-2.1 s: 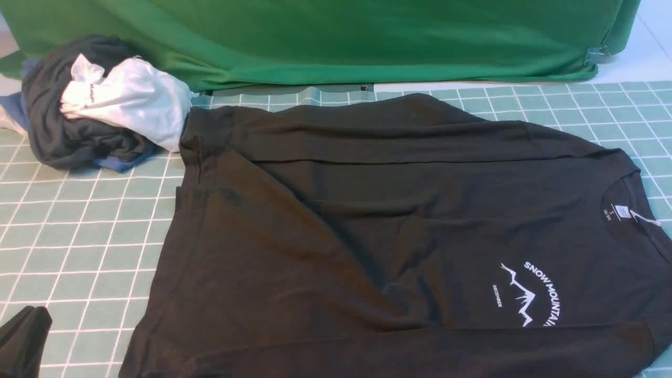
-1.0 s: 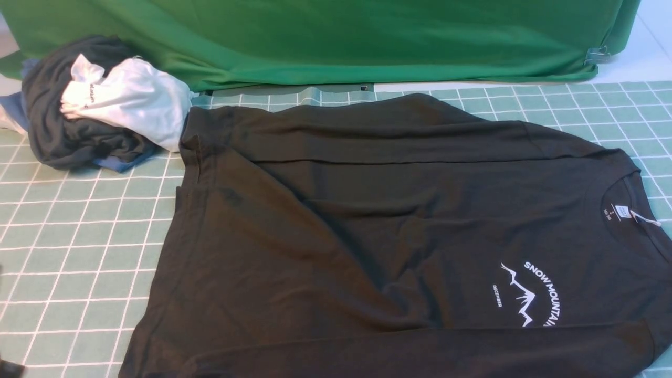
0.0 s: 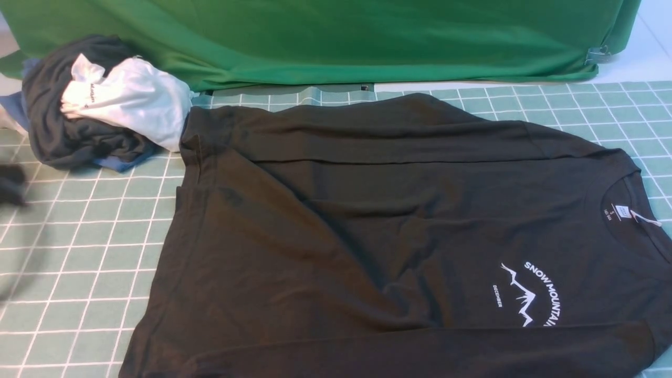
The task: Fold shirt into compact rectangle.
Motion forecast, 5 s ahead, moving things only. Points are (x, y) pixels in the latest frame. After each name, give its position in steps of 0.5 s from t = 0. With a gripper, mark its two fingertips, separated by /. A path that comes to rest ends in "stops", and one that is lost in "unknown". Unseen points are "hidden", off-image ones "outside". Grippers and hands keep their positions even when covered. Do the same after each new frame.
black long-sleeve shirt: (399, 250) (399, 250) (399, 250) (399, 250) (399, 249) (397, 247) (393, 243) (388, 239) (388, 239) (388, 239) (395, 248)
robot's left gripper: (20, 179)/(22, 179) (142, 377)/(142, 377) (147, 360)/(176, 370) outside outside (156, 249)/(157, 250) (174, 137)/(175, 137) (197, 154)/(205, 158) (166, 177)/(192, 185) (173, 298)/(174, 298) (161, 306)/(162, 306)
robot's right gripper: outside outside outside outside outside outside outside outside (627, 312)/(635, 308) (498, 346)/(525, 322) (485, 371)/(507, 350)

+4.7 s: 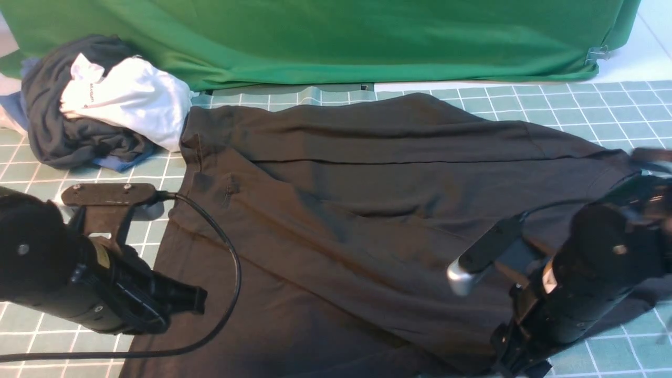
black long-sleeve shirt: (388, 239) (399, 253) (409, 266) (414, 273) (413, 273) (410, 276) (407, 281) stops
robot's left gripper: (165, 317)/(165, 317) (160, 303)/(161, 303) (150, 325)/(151, 325) outside outside outside outside (80, 302)/(136, 305) (216, 172)/(216, 172) (217, 205)/(217, 205) (196, 183)/(200, 181)
robot's right gripper: (487, 366)/(514, 340) (494, 362)/(497, 359) outside outside outside outside outside outside outside outside outside

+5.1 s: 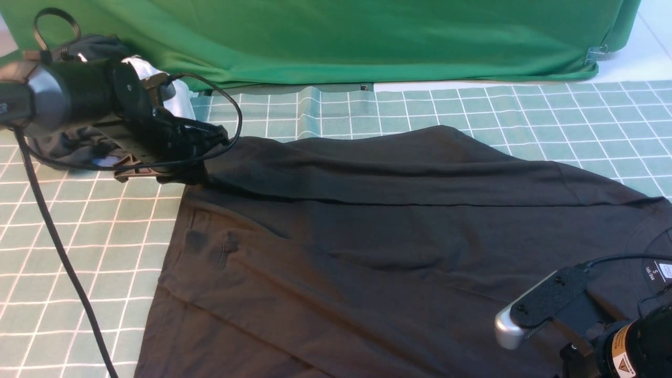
robot's left gripper: (198, 180)/(205, 177) (195, 181)/(227, 164) (202, 181)/(224, 167) (207, 155)/(209, 154) (184, 147)/(187, 146) (163, 283)/(166, 282) (149, 336)/(175, 327) outside outside outside outside
robot's right gripper: outside outside outside outside (544, 318)/(548, 315) (577, 255)/(578, 255) (578, 259)/(580, 258) (582, 268)/(586, 266) (580, 266)/(586, 263) (589, 284)/(596, 280) (558, 325)/(563, 319)

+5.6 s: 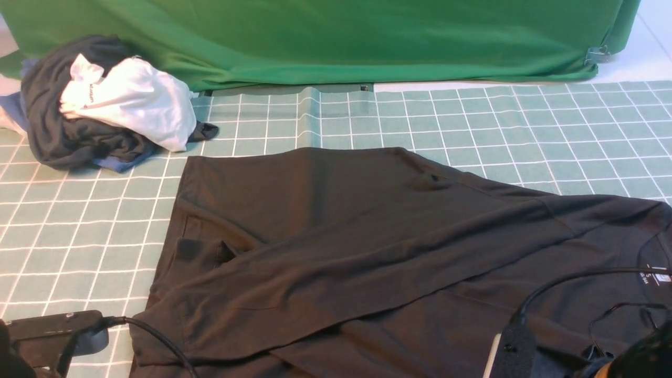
black long-sleeve shirt: (402, 291) (402, 291) (397, 281) (381, 251) (386, 231) stops
robot's left gripper: outside outside (107, 354)/(109, 354) (130, 192)/(131, 192) (182, 120)/(182, 119) (178, 128)/(182, 128) (131, 77)/(171, 78) (232, 167)/(233, 167) (245, 247)/(246, 247) stops
robot's right gripper: outside outside outside (512, 222)/(514, 219) (477, 156)/(479, 155) (447, 158)/(458, 147) (517, 80)/(539, 65) outside (609, 238)/(642, 235) (643, 230)/(646, 229) (671, 202)/outside

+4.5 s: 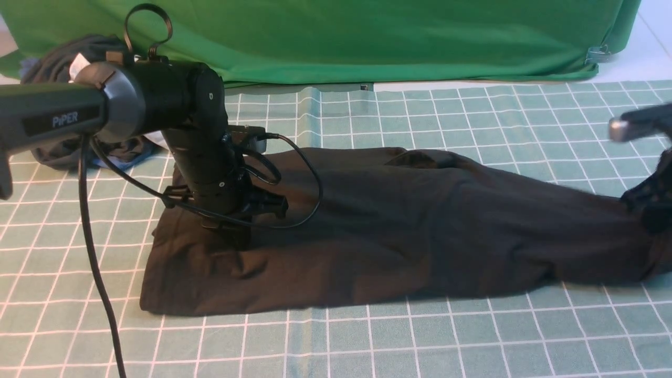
black long-sleeve shirt: (386, 231) (387, 231) (388, 230) (388, 230) (388, 230) (387, 227) (386, 224) (385, 221) (385, 210) (385, 201) (386, 211)
robot's left gripper: (245, 246)/(246, 246) (246, 246)/(247, 246) (227, 219)/(227, 219) (188, 153)/(189, 153) (181, 163)/(214, 161) (208, 167)/(210, 167) (193, 126)/(194, 126) (193, 126)/(194, 126) (180, 107)/(181, 107) (185, 127)/(191, 126) (135, 90)/(169, 92)
robot's right gripper: (643, 230)/(646, 229) (671, 202)/outside outside (559, 115)/(559, 115) (507, 113)/(508, 113) (502, 126)/(504, 125) (434, 157)/(451, 143) (412, 182)/(423, 171) (411, 129)/(411, 129) (404, 135)/(413, 127) (473, 82)/(478, 78)

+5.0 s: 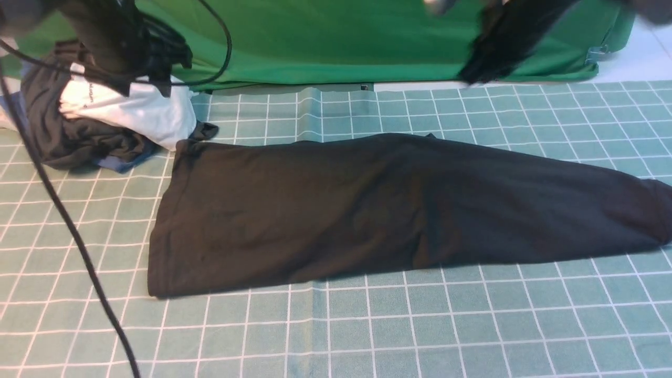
black long-sleeve shirt: (386, 211) (386, 211) (387, 212) (393, 214) (395, 215) (395, 215) (404, 214) (428, 210) (378, 207) (339, 218) (329, 223)
robot's left gripper: (135, 90)/(169, 92) (168, 183)/(168, 183) (179, 260)/(179, 260) (179, 259)/(179, 259) (175, 240)/(176, 240) (151, 201)/(151, 201) (111, 157)/(112, 157) (81, 150)/(82, 150) (86, 149)/(87, 149) (94, 149)/(96, 148) (111, 190)/(112, 190)
robot's right gripper: (473, 82)/(478, 78) outside (645, 223)/outside outside outside (635, 220)/outside (653, 237)/(656, 237) outside (453, 81)/(457, 81) (254, 166)/(258, 166) (187, 202)/(222, 202)

